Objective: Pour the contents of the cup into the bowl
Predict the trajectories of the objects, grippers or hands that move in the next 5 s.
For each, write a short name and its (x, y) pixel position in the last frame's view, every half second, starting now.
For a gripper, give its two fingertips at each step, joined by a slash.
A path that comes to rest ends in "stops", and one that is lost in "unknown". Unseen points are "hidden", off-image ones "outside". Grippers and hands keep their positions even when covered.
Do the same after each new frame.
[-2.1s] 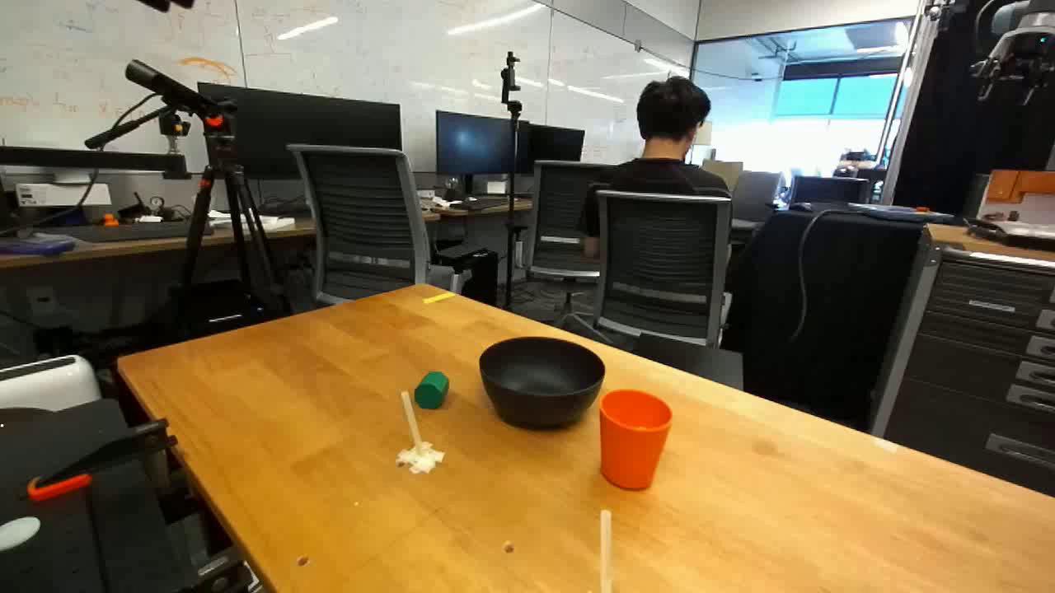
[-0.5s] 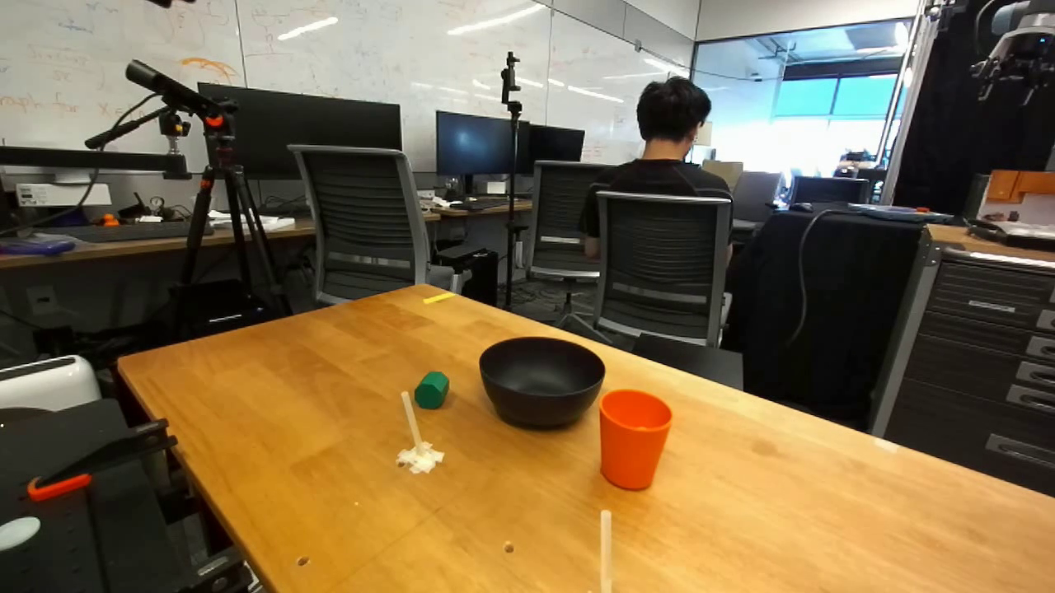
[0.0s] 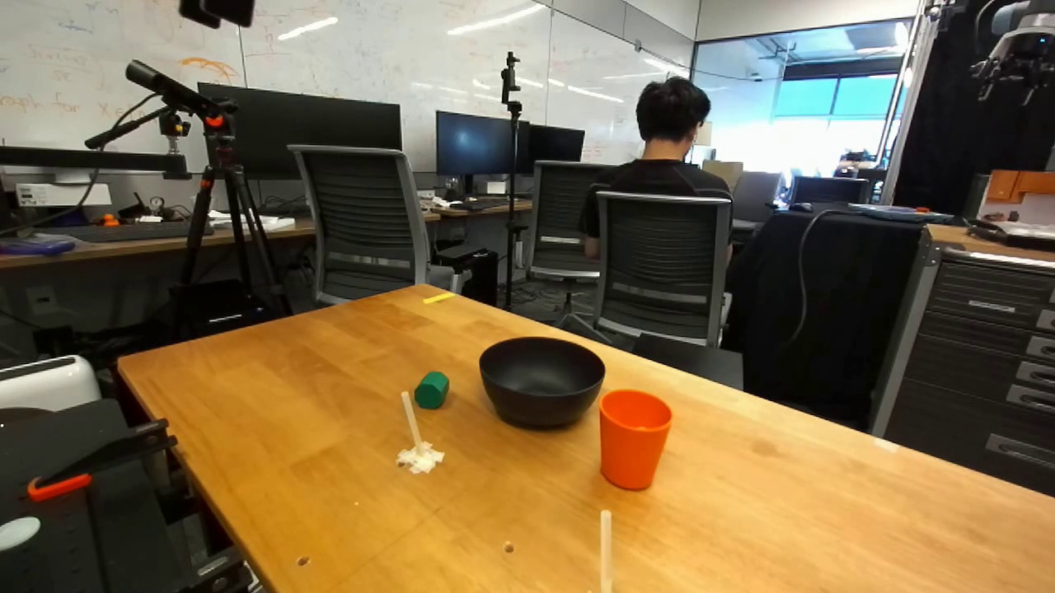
gripper: (235, 19)/(209, 25) (381, 28)/(350, 22) (482, 58)/(455, 41) (562, 96)/(540, 75) (611, 154)/(590, 129) (646, 207)/(623, 178) (655, 244)/(631, 213) (663, 289)/(636, 256) (654, 321)/(627, 283) (667, 350)/(641, 307) (679, 391)/(652, 343)

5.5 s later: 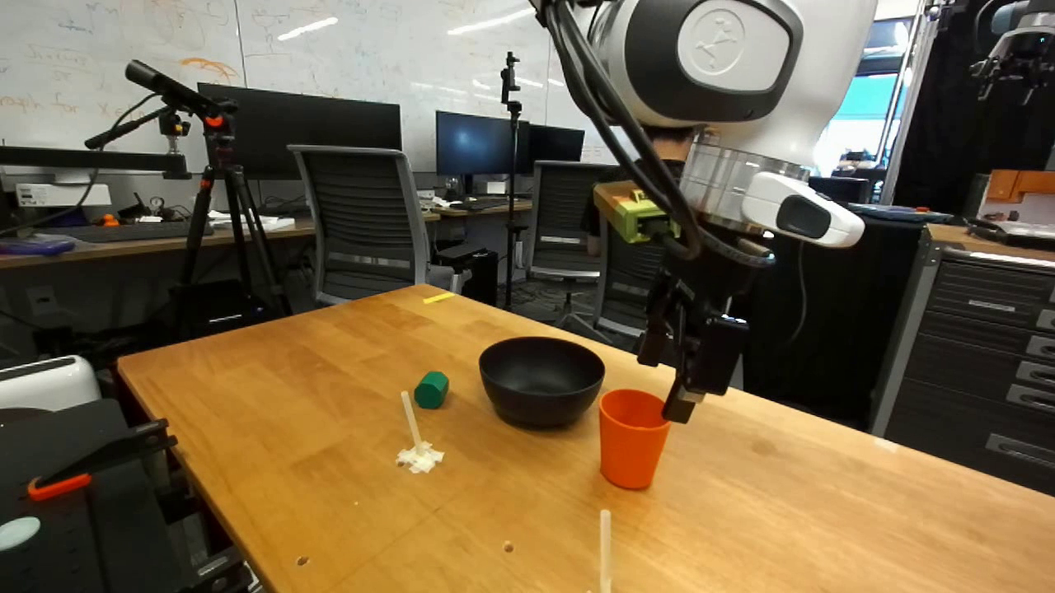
orange cup: (635, 438) (635, 438) (635, 438) (635, 438) (635, 438) (635, 438) (635, 438) (641, 441) (651, 446) (655, 426) (656, 381)
gripper: (675, 419)/(648, 368) (671, 440)/(644, 387) (669, 458)/(641, 404) (673, 470)/(643, 416) (674, 467)/(643, 415) (672, 467)/(639, 418) (670, 474)/(642, 434) (659, 466)/(652, 454) (666, 449)/(663, 445) (668, 436)/(666, 433) (689, 363)/(688, 361)

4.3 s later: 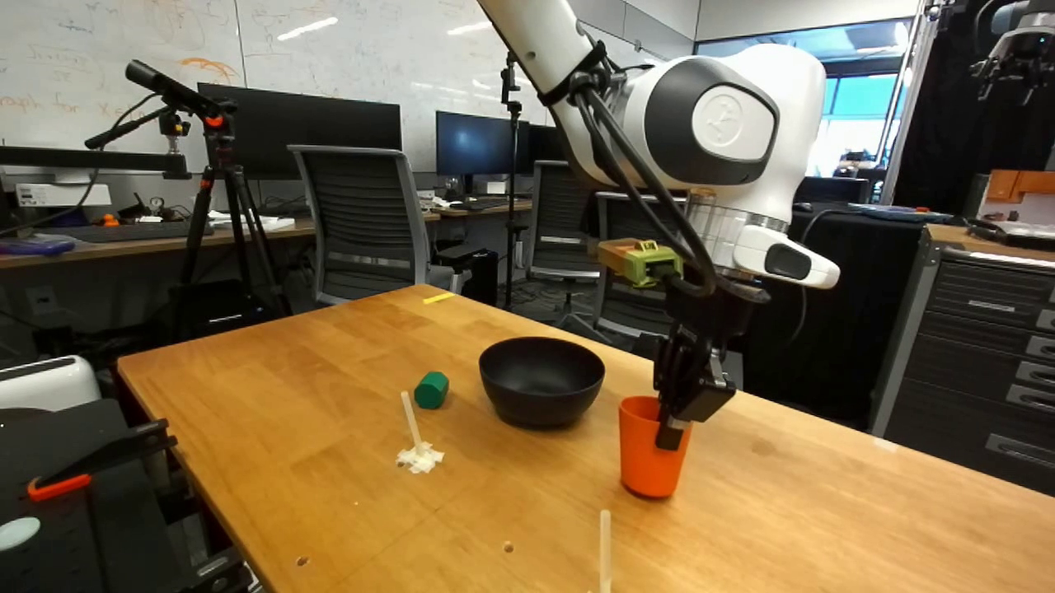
orange cup: (654, 446) (656, 402) (657, 357) (630, 327) (597, 308) (598, 292) (620, 277) (605, 260) (588, 259) (588, 275) (600, 277)
gripper: (667, 447)/(665, 444) (677, 399)/(675, 396) (687, 343)/(685, 341) (639, 326)/(637, 324) (599, 307)/(597, 305) (603, 287)/(602, 286) (622, 278)/(620, 276) (608, 261)/(606, 260) (585, 260)/(584, 259) (582, 276)/(581, 275) (591, 277)/(590, 277)

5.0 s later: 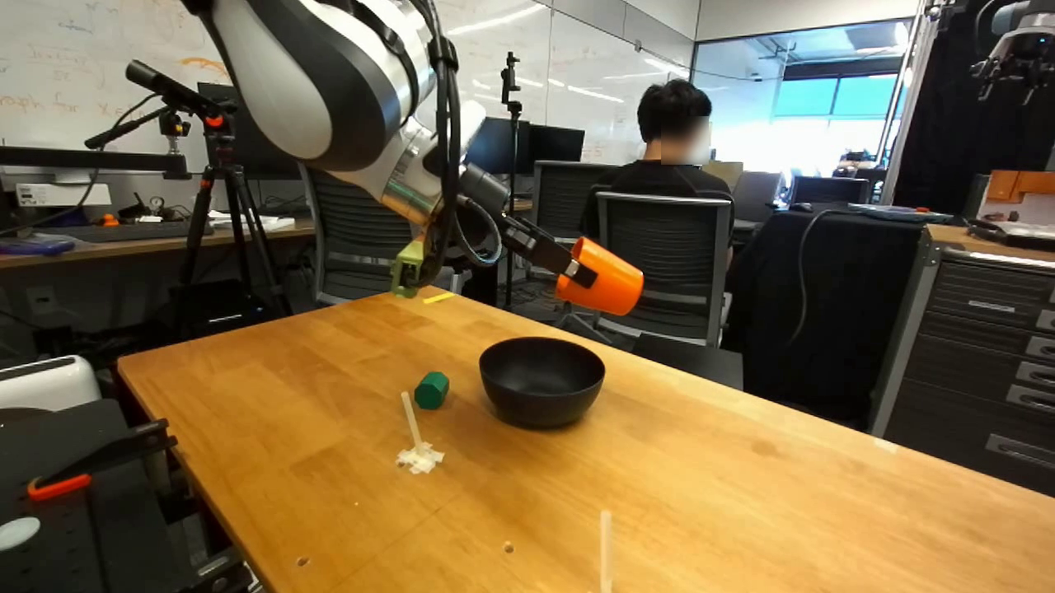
orange cup: (600, 277) (606, 272) (612, 259) (616, 243) (619, 235) (619, 231) (619, 228) (618, 225) (616, 222) (615, 218) (615, 212)
gripper: (591, 277)/(590, 277) (596, 267)/(595, 267) (602, 262)/(600, 262) (605, 244)/(604, 244) (610, 225)/(608, 226) (609, 223)/(607, 224) (608, 224)/(607, 224) (608, 223)/(607, 224) (607, 217)/(605, 218) (606, 207)/(604, 208) (607, 199)/(605, 201)

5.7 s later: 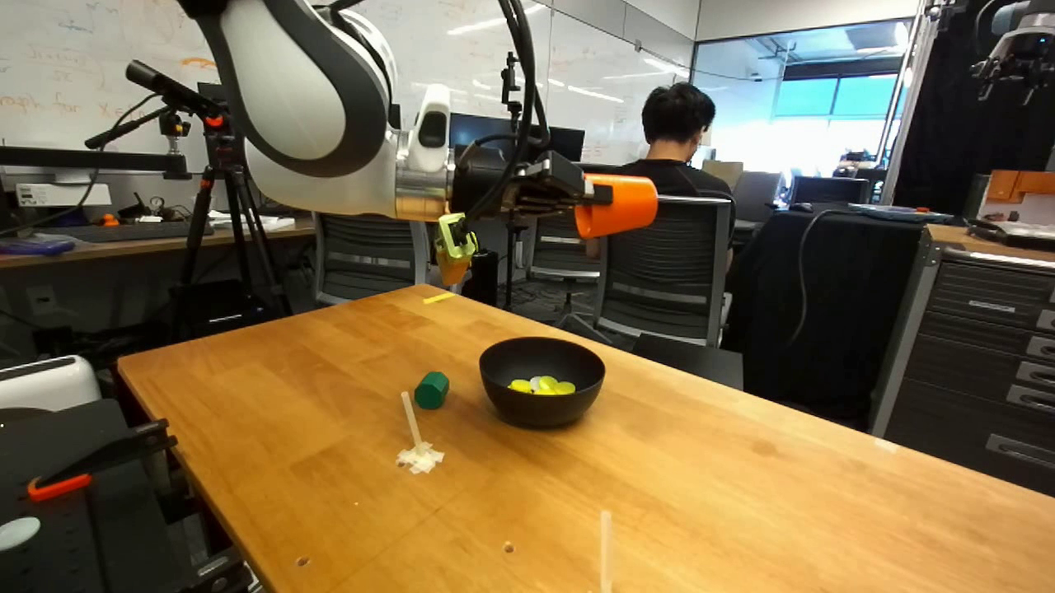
orange cup: (615, 204) (613, 198) (612, 196) (612, 194) (609, 204) (599, 239) (590, 255) (597, 236) (604, 217) (589, 261) (558, 348)
gripper: (608, 194)/(606, 195) (606, 187)/(604, 189) (606, 185)/(604, 187) (605, 183)/(603, 185) (604, 187)/(603, 189) (593, 235)/(591, 235) (575, 268)/(573, 268) (580, 249)/(578, 248) (600, 205)/(599, 204) (593, 253)/(592, 251) (560, 360)/(561, 357)

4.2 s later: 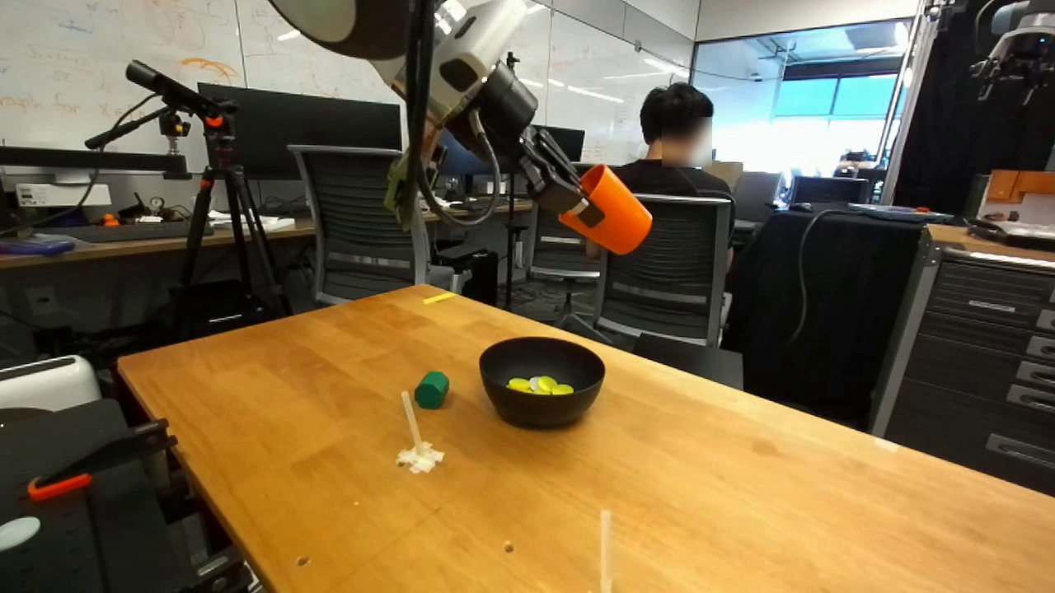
orange cup: (607, 209) (577, 296) (546, 382) (503, 403) (463, 406) (443, 394) (465, 337) (501, 238) (519, 197) (532, 228) (526, 283)
gripper: (596, 219)/(595, 217) (589, 294)/(589, 291) (534, 393)/(535, 389) (461, 435)/(462, 431) (440, 418)/(441, 415) (427, 403)/(428, 400) (448, 351)/(450, 349) (492, 232)/(493, 230) (516, 170)/(517, 169) (533, 204)/(533, 203) (529, 272)/(529, 271)

